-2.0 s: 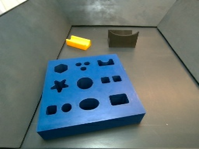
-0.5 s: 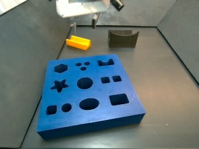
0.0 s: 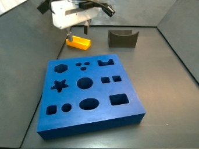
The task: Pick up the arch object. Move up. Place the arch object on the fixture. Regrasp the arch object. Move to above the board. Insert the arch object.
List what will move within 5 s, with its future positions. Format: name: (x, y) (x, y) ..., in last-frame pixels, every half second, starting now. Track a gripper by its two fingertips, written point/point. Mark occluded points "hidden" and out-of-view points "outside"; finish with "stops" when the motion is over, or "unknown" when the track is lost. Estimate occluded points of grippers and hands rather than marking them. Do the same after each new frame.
yellow arch block: (78, 43) (78, 43) (77, 44) (78, 44) (78, 43) (78, 42) (77, 32) (76, 25) (75, 15) (75, 6) (81, 2)
gripper: (86, 35)/(73, 42) (89, 40)/(78, 47) (84, 45)/(77, 50) (83, 46)/(78, 49) (83, 45)/(79, 48) (84, 43)/(79, 47) (83, 35)/(78, 38) (83, 27)/(78, 30) (82, 17)/(77, 20) (81, 6)/(75, 9) (87, 5)/(79, 7)

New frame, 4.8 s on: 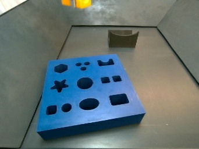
yellow arch block: (76, 2) (87, 3) (97, 4) (104, 3) (108, 1) (111, 2) (115, 3) (119, 4) (119, 8) (119, 13) (120, 19)
gripper: (84, 5)/(76, 7) (93, 6)/(84, 8) (102, 7)/(92, 8) (110, 6)/(100, 7) (114, 4)/(104, 5) (117, 4)/(108, 4) (122, 3)/(112, 4) (126, 3)/(116, 4) (128, 3)/(119, 4) (128, 8)/(118, 8) (126, 21)/(117, 21)

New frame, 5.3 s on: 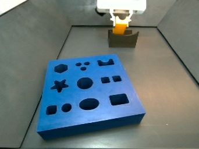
yellow arch block: (121, 26) (122, 34) stops
gripper: (126, 28)/(117, 28) (131, 34)/(115, 34) (134, 27)/(115, 27) (137, 15)/(117, 15) (142, 4)/(119, 3) (143, 1)/outside (142, 1)/outside outside outside outside (138, 0)/outside

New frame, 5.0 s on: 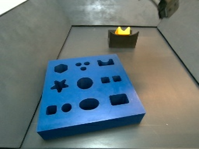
yellow arch block: (122, 34) (122, 34) (122, 34) (122, 34) (123, 28) (124, 18) (126, 8) (127, 1) hidden hidden hidden
gripper: (138, 0)/outside (134, 13)/(114, 12) (133, 23)/(114, 22) (131, 31)/(113, 31) (127, 31)/(119, 31) (130, 21)/(121, 21) (131, 8)/(122, 7) outside outside outside outside

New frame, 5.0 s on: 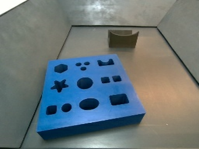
yellow arch block: hidden hidden hidden hidden (107, 2) (107, 8) (108, 21) (109, 29) (109, 36) (109, 41) (110, 45)
gripper: outside outside outside outside outside outside (116, 14)/(102, 14) (116, 25)/(103, 25) (116, 34)/(103, 34) (117, 38)/(105, 39) (117, 42)/(105, 43)

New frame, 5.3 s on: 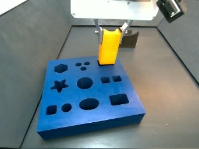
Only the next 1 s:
yellow arch block: (110, 47) (109, 49) (108, 56)
gripper: (117, 43)/(104, 43) (115, 46)/(103, 46) (114, 54)/(103, 54)

